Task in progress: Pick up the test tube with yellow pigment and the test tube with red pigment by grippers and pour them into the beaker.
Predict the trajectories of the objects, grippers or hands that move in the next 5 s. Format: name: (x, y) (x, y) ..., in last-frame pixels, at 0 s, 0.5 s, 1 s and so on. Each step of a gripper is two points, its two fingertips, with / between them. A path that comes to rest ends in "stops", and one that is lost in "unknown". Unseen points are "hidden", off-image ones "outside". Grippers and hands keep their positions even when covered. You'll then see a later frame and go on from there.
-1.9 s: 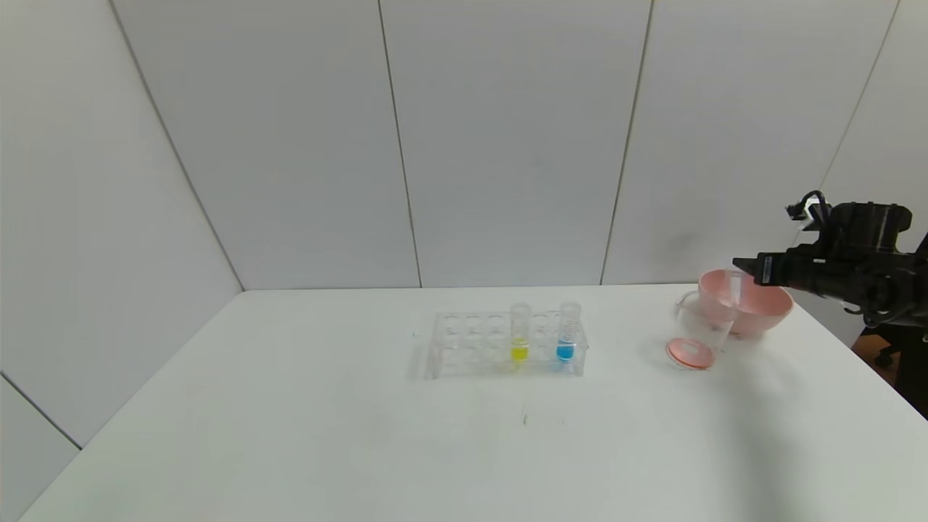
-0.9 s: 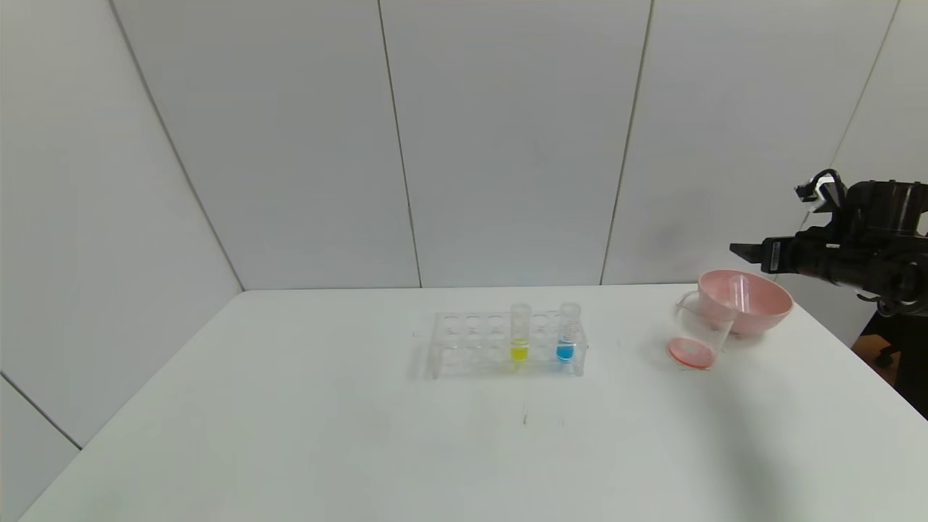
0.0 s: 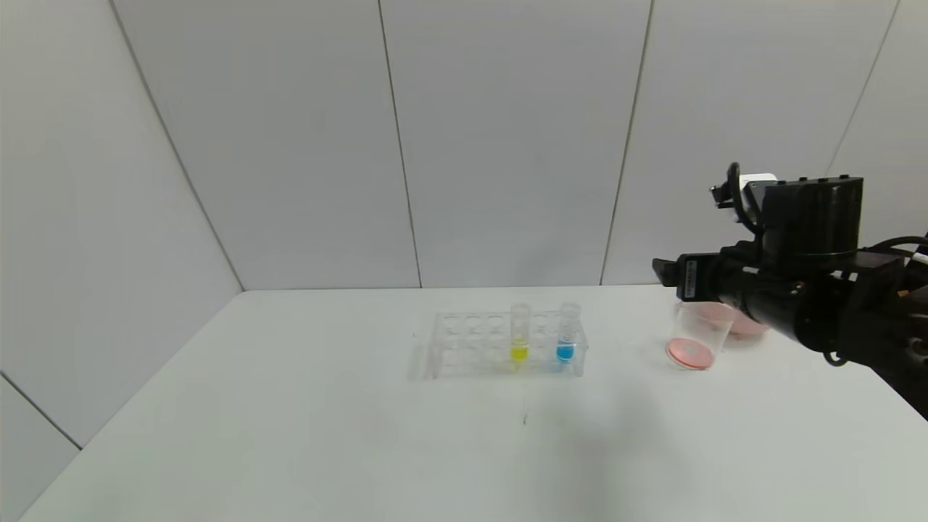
robot's right gripper: (659, 264)/(732, 261) (583, 302)/(662, 298) (527, 345)/(605, 342) (502, 353)/(572, 354) (497, 332)/(560, 334) (496, 319)/(554, 320) (500, 316)/(557, 317) (499, 316)/(556, 316) (497, 320)/(554, 318) (504, 318)/(544, 317) (516, 317)/(533, 317)

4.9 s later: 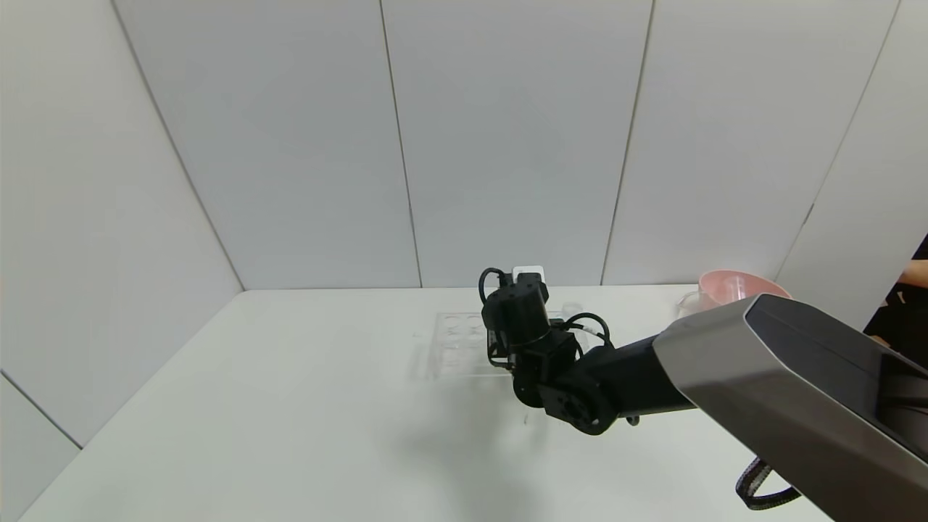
test tube with yellow pigment: hidden hidden hidden hidden hidden (603, 354) (696, 335) (770, 308) (791, 295) (781, 291) (772, 287)
robot's right gripper: (515, 317)/(533, 317) (516, 316)/(534, 315) (519, 300)/(538, 300) (525, 286)/(545, 286) (537, 304)/(558, 301) (573, 344)/(593, 336) (667, 333)/(679, 322) (742, 291)/(753, 282) (770, 285)/(780, 276) (782, 287)/(791, 276) (757, 283)/(765, 271)

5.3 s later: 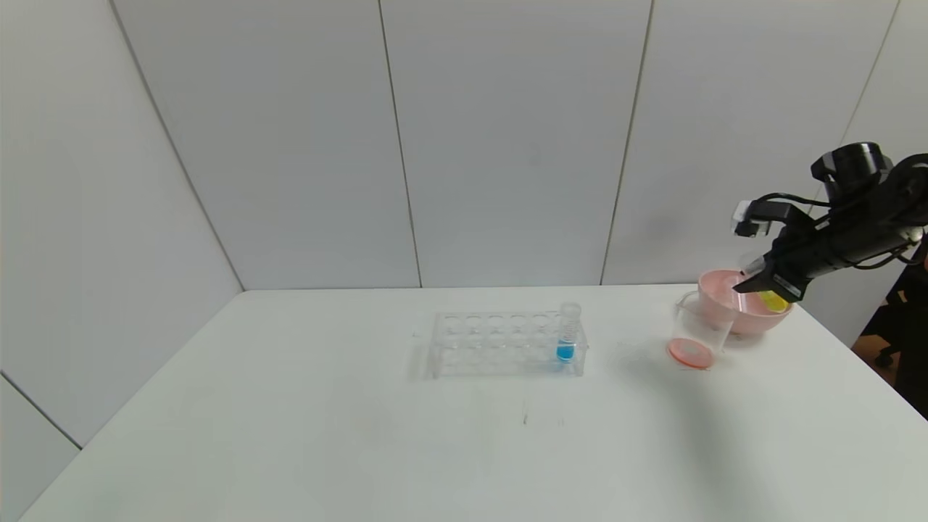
test tube with yellow pigment: (766, 284) (767, 293) (771, 295) (769, 295) (770, 294) (770, 298) stops
robot's right gripper: (738, 288)/(744, 275) (739, 300)/(745, 286) (748, 304)/(753, 289) (743, 304)/(748, 288) (746, 304)/(751, 289) (746, 307)/(751, 291) (755, 309)/(759, 292) stops

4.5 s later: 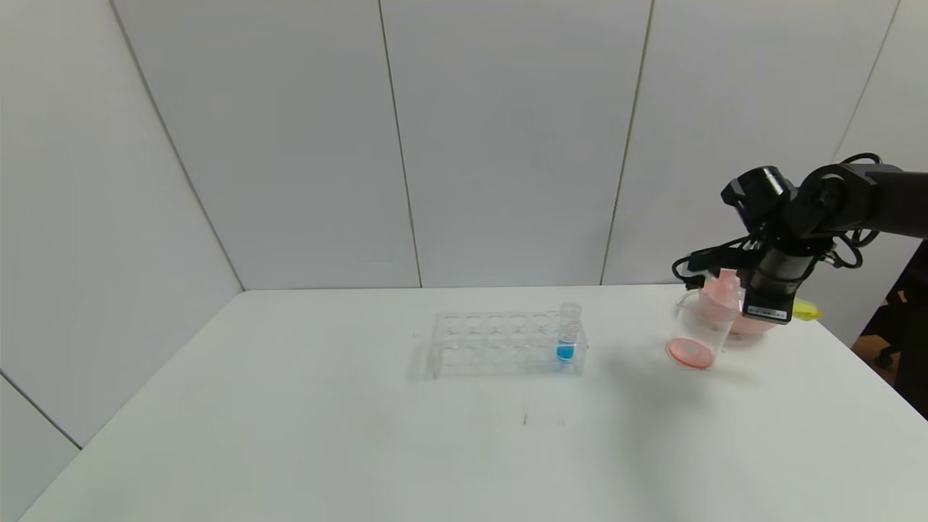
test tube with yellow pigment: (774, 303) (776, 302) (777, 300) (776, 298) (779, 294) (779, 292) (779, 289) (781, 284) (782, 276) (774, 276) (762, 279)
robot's right gripper: (756, 313)/(758, 296) (758, 312)/(760, 294) (760, 311)/(761, 293) (760, 308)/(761, 290) (763, 305)/(763, 286) (766, 302)/(765, 284) (765, 299)/(764, 280) (766, 295)/(763, 276) (772, 284)/(766, 265) (772, 284)/(766, 264) (754, 287)/(753, 268)

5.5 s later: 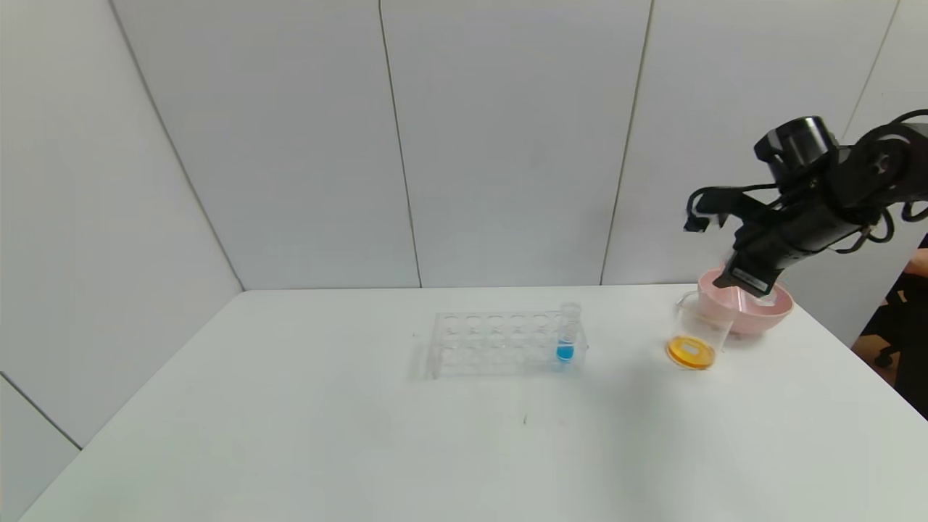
test tube with yellow pigment: (751, 281) (805, 252) (817, 235) (806, 225) (793, 224) (769, 246) (746, 269) (734, 282) (731, 288) stops
robot's right gripper: (721, 281)/(729, 266) (777, 245)/(789, 236) (797, 188)/(814, 184) (799, 185)/(819, 185) (760, 217)/(778, 218) (737, 242)/(755, 243) (728, 253)/(745, 253) (727, 257)/(745, 258) (719, 252)/(759, 254) (708, 247)/(756, 249) (668, 234)/(722, 234)

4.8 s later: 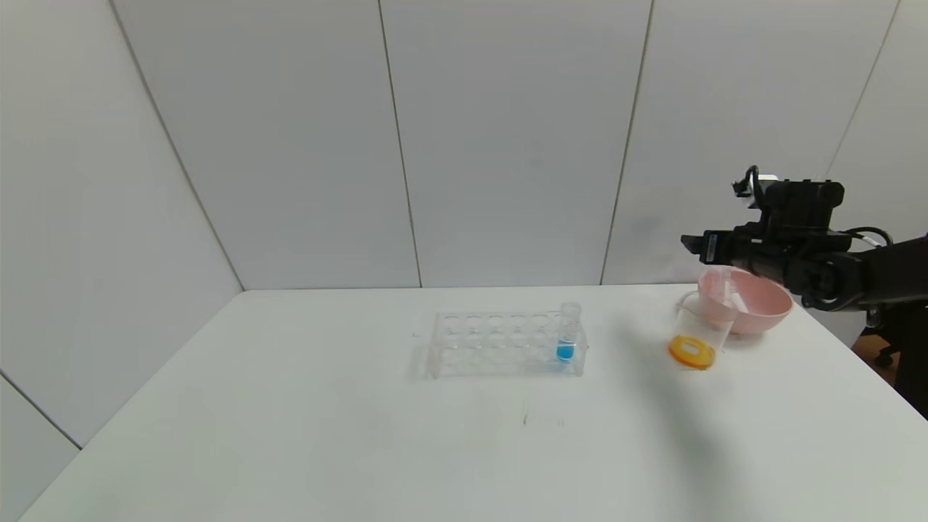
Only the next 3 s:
robot's right gripper: (681, 238)/(733, 239) (678, 226)/(740, 224) (789, 201)/(875, 200) outside outside outside outside

